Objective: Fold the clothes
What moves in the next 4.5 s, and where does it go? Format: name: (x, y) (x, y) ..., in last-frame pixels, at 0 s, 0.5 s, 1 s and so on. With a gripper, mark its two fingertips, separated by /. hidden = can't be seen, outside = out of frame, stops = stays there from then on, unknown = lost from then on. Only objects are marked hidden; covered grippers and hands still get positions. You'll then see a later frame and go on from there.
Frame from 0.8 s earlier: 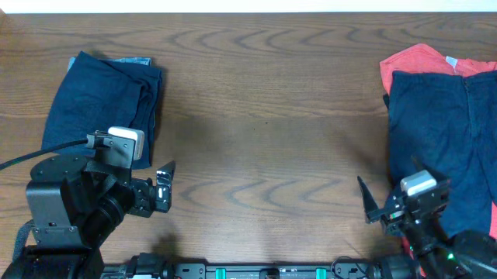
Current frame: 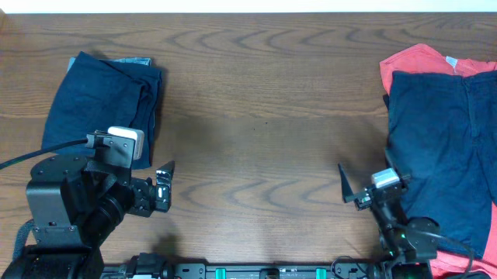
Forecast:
robot's left gripper: (123, 152)/(173, 164) (123, 152)/(173, 164) (123, 152)/(173, 164) (119, 138)/(171, 149) (121, 155)/(171, 161) (136, 156)/(180, 160) stops

